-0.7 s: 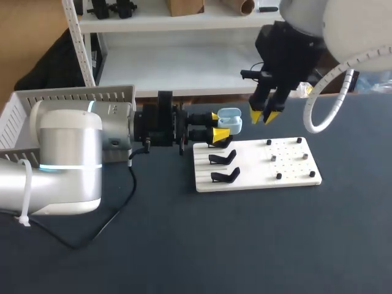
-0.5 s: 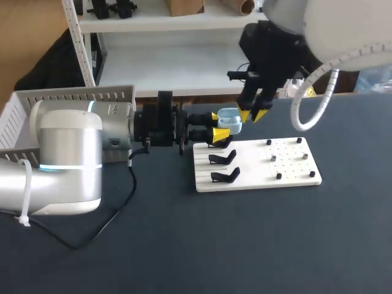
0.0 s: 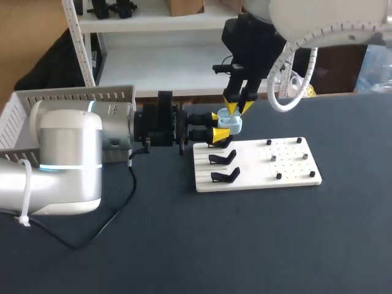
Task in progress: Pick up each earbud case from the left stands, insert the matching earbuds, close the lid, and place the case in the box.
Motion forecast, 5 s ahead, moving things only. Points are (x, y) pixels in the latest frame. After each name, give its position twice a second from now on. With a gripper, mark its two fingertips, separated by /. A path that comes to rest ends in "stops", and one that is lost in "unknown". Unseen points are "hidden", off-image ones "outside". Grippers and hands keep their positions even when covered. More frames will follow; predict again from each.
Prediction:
light blue earbud: (237, 112) (233, 113) (230, 114) (229, 115) (228, 115) (228, 115) (227, 115) (227, 116) (227, 117) stops
robot's right gripper: (233, 108)/(240, 107) (229, 109)/(236, 108) (226, 109)/(233, 108) (225, 110)/(232, 109) (224, 111)/(231, 110) (224, 111)/(231, 110) (224, 110)/(231, 110) (224, 111)/(231, 111) (224, 113)/(231, 112) stops

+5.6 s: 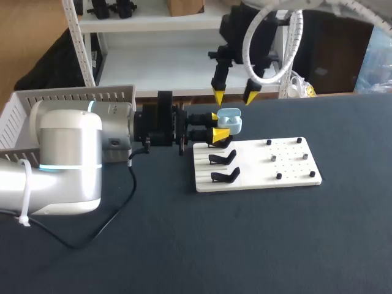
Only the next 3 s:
light blue earbud case: (230, 122) (230, 122) (230, 122) (230, 124) (180, 113) (130, 102) (90, 93)
robot's left gripper: (227, 118)/(228, 125) (227, 118)/(228, 125) (227, 118)/(228, 126) (227, 118)/(228, 126) (176, 85)/(178, 94) (109, 76)/(114, 82) (80, 92)/(85, 96)
robot's right gripper: (222, 98)/(246, 97) (230, 93)/(267, 98) (233, 104)/(270, 108) (236, 89)/(273, 95) (258, 88)/(294, 98) stops

